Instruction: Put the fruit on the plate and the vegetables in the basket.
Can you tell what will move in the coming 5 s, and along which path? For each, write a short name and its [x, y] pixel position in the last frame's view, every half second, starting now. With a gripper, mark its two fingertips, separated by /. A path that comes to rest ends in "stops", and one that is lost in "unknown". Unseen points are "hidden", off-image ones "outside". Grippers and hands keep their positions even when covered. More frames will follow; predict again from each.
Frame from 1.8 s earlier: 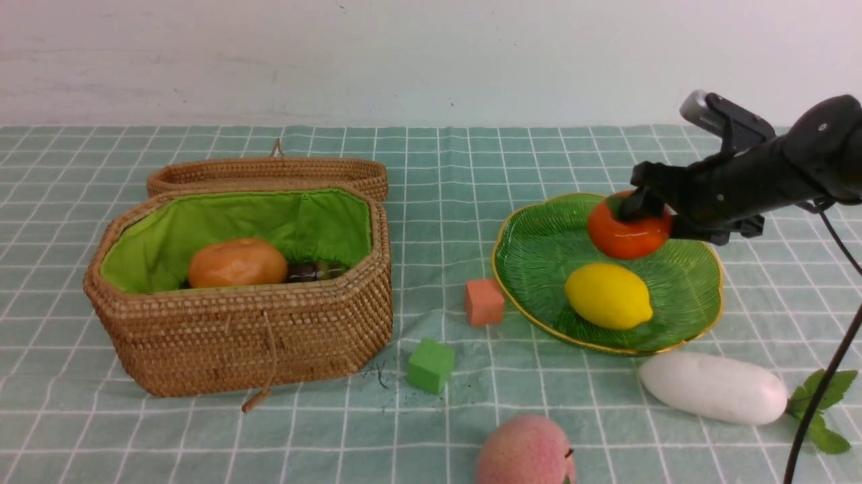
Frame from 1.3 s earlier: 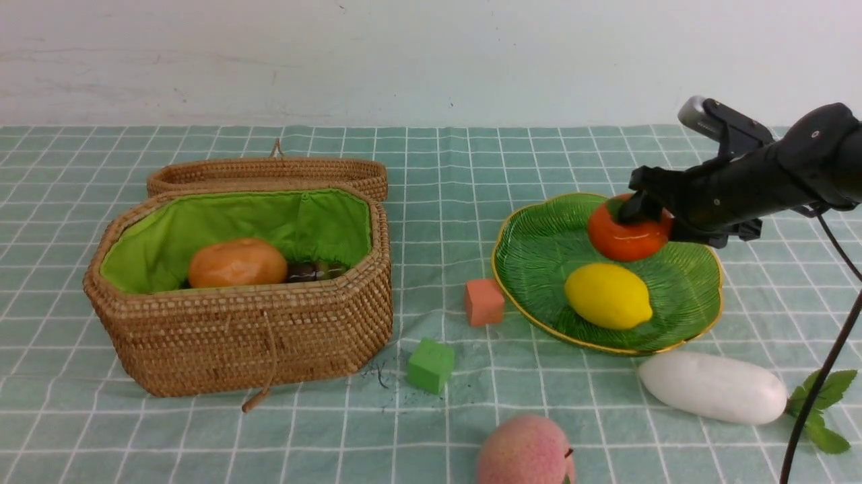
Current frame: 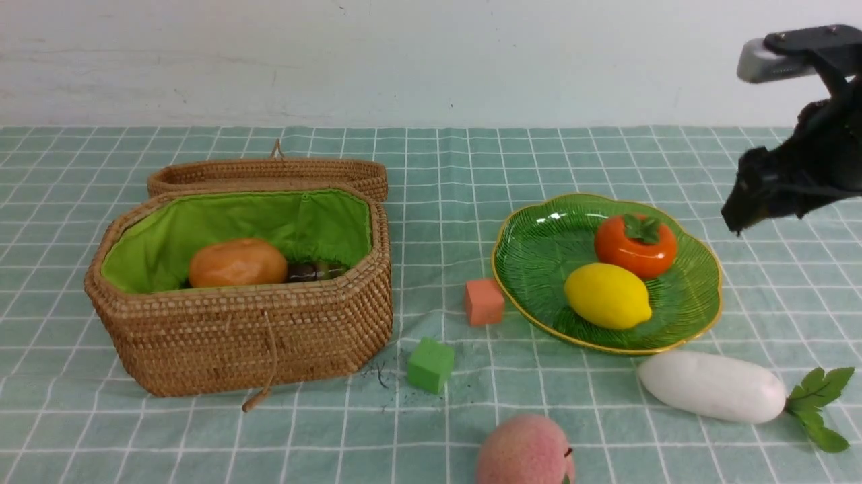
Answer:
white radish with green leaves: [725, 390] [725, 390] [725, 392] [725, 394] [684, 371] [479, 249] [304, 156] [249, 175] [253, 198] [275, 226] [275, 226]
robot's right gripper: [729, 224]/[785, 207] [750, 295]/[775, 252] [733, 397]/[742, 342] [715, 441]/[721, 398] [722, 424]/[724, 378] [554, 232]/[566, 184] [279, 195]/[299, 146] [242, 215]/[265, 167] [253, 230]/[280, 169] [405, 169]/[432, 122] [538, 375]/[564, 312]

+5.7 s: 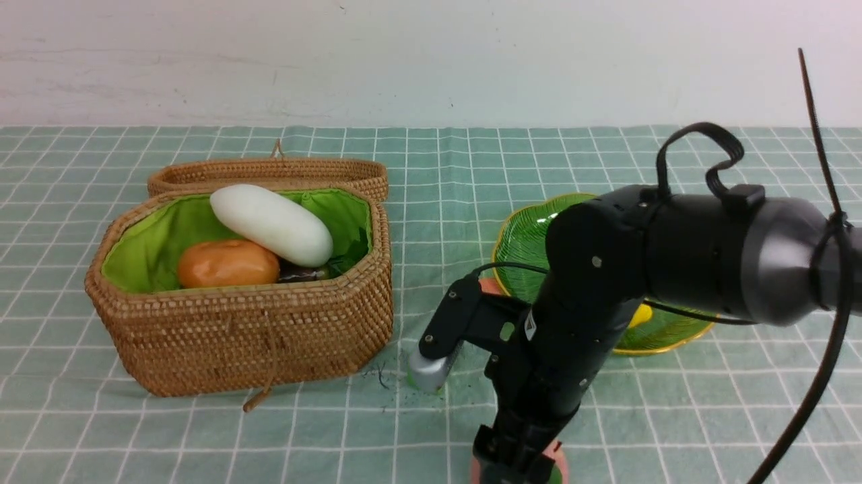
pink peach: [521, 467] [533, 469] [551, 452] [572, 415] [572, 222] [560, 232] [548, 243] [548, 241] [555, 233] stops
robot's right gripper: outside/[519, 420] outside/[537, 420] [538, 472]/[551, 403] [554, 431]/[576, 372] [559, 227]/[601, 192] [538, 232]/[582, 206] [537, 242]/[586, 216] [620, 175]/[655, 166] [734, 318]/[734, 318] [818, 376]/[818, 376] outside

